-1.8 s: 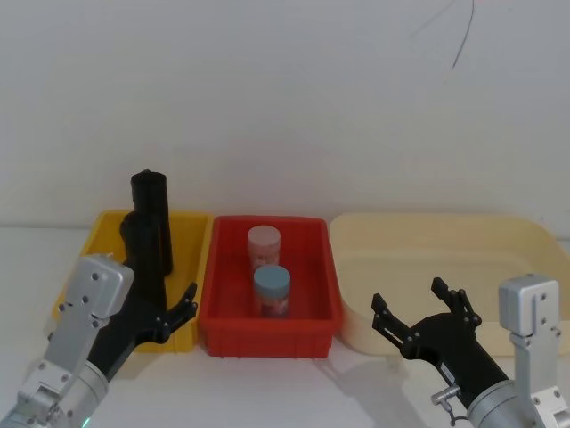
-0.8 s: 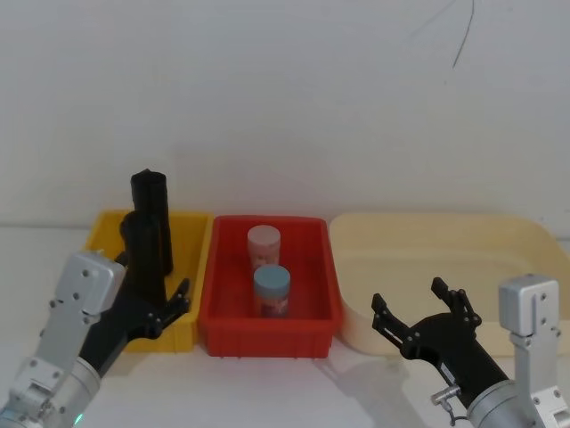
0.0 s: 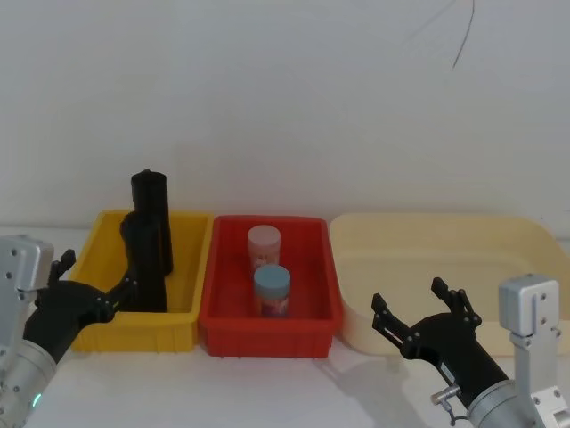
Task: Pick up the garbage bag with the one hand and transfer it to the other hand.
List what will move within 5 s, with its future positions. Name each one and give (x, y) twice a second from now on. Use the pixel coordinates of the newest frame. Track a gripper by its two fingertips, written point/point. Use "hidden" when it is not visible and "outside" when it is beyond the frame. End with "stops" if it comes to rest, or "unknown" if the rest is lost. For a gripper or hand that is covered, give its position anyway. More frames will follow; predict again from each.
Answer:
black garbage bag roll: (143, 266) (143, 266) (143, 266) (145, 264) (153, 255) (161, 247) (184, 228) (227, 216) (265, 224) (269, 231) (267, 233)
left gripper: (70, 254)/(133, 274) (87, 247)/(146, 269) (102, 239)/(158, 264) (111, 229)/(163, 253) (122, 222)/(166, 242) (134, 214)/(168, 232) (155, 195)/(184, 214) (196, 178)/(220, 204) (233, 180)/(255, 210) (240, 187)/(261, 214) (237, 189)/(260, 216)
right gripper: (378, 300)/(438, 284) (378, 300)/(438, 284) (378, 300)/(438, 284) (378, 300)/(438, 284) (378, 300)/(438, 284) (378, 300)/(438, 284) (378, 300)/(438, 284) (378, 300)/(438, 284) (378, 300)/(438, 284) (374, 300)/(435, 283) (348, 305)/(405, 277)

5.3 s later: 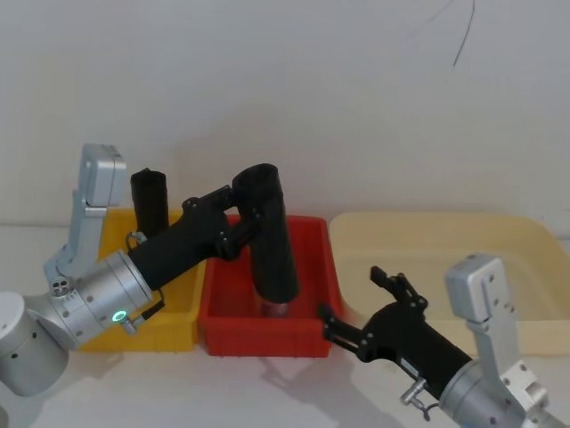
black garbage bag roll: (266, 234) (266, 234) (266, 234) (266, 234) (267, 233) (272, 231) (282, 223) (318, 208) (385, 220) (460, 271) (469, 273)
left gripper: (237, 189)/(259, 217) (237, 189)/(259, 217) (237, 189)/(259, 217) (237, 189)/(259, 217) (238, 189)/(260, 217) (241, 190)/(262, 216) (243, 186)/(270, 214) (243, 180)/(281, 212) (242, 180)/(281, 212) (242, 180)/(281, 212) (217, 175)/(258, 204)
right gripper: (322, 309)/(376, 273) (289, 309)/(338, 266) (271, 298)/(321, 255) (254, 288)/(302, 246) (248, 281)/(291, 243) (258, 271)/(292, 247) (270, 261)/(300, 245) (303, 246)/(334, 232) (370, 238)/(404, 223) (447, 245)/(490, 220) (470, 229)/(528, 203)

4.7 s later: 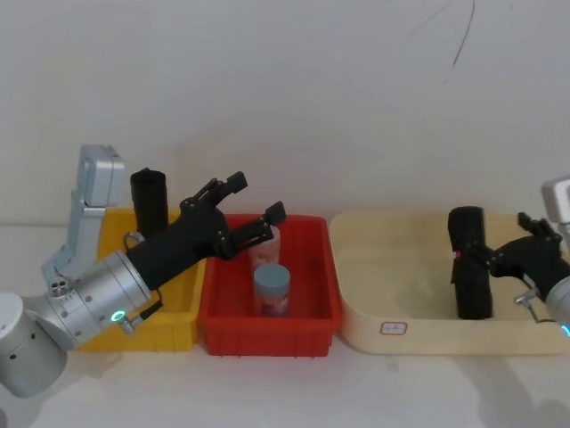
black garbage bag roll: (470, 263) (468, 279) stops
small jar with blue lid: (272, 292) (272, 292) (272, 292) (272, 292) (272, 292) (272, 292) (272, 292) (272, 292) (273, 290) (279, 277) (286, 265)
left gripper: (240, 180)/(278, 211) (201, 171)/(244, 199) (135, 174)/(186, 195) (91, 190)/(145, 208) (67, 200)/(122, 215) (60, 203)/(116, 218) stops
right gripper: (468, 244)/(523, 218) (471, 219)/(531, 193) (416, 222)/(470, 191) (341, 256)/(387, 222) (288, 279)/(330, 244) (266, 284)/(306, 251) (261, 285)/(299, 253) (259, 288)/(296, 256) (261, 289)/(295, 258) (267, 275)/(298, 248) (274, 261)/(300, 239)

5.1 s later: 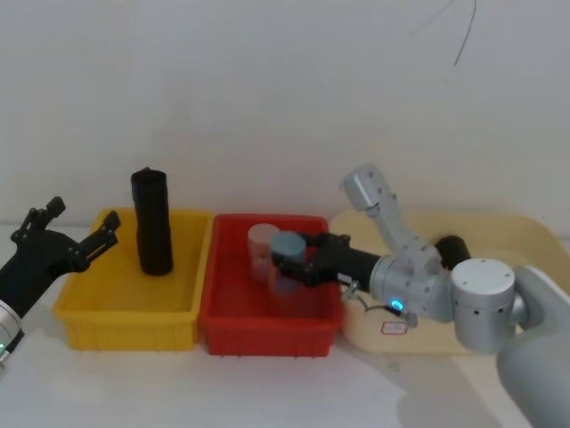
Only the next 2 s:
small jar with blue lid: (287, 262) (345, 212) (397, 235) (402, 286) (404, 289)
right gripper: (275, 259)/(301, 237) (333, 208)/(362, 188) (385, 230)/(417, 213) (394, 258)/(436, 235) (391, 232)/(437, 206)

